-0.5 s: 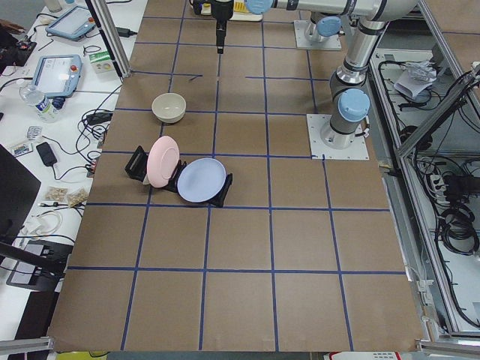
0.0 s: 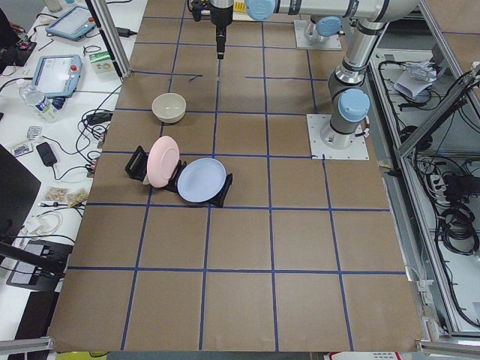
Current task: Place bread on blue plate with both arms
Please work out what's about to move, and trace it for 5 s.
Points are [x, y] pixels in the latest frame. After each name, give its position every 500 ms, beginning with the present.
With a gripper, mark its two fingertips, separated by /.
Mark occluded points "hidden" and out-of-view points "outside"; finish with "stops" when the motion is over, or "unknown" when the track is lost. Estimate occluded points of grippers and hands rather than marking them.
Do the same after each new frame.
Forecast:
blue plate: [202, 180] [202, 180] [202, 180] [202, 180] [202, 180] [202, 179] [203, 175] [204, 170] [209, 138] [211, 101] [208, 80]
left gripper: [221, 59]/[221, 56] [218, 91]/[219, 87] [216, 123]/[218, 118] [213, 166]/[217, 161] [213, 195]/[217, 190] [215, 205]/[219, 200] [217, 198]/[220, 194] [218, 191]/[220, 188] [221, 161]/[223, 159] [222, 123]/[224, 121] [220, 100]/[222, 97]

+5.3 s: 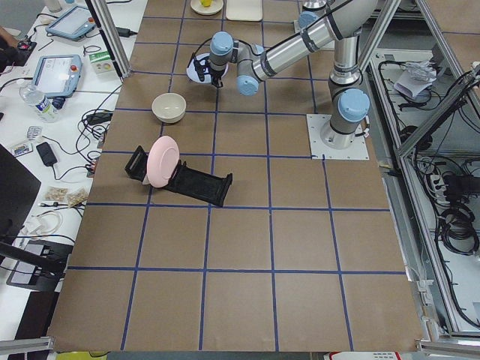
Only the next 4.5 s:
blue plate: [206, 69] [210, 70] [214, 72] [218, 73] stops
left gripper: [218, 87]/[221, 85] [222, 78]/[223, 75] [225, 69]/[226, 66] [229, 61]/[228, 57] [236, 51]/[235, 48] [241, 44]/[241, 41] [241, 48]/[241, 45] [240, 51]/[240, 48] stops

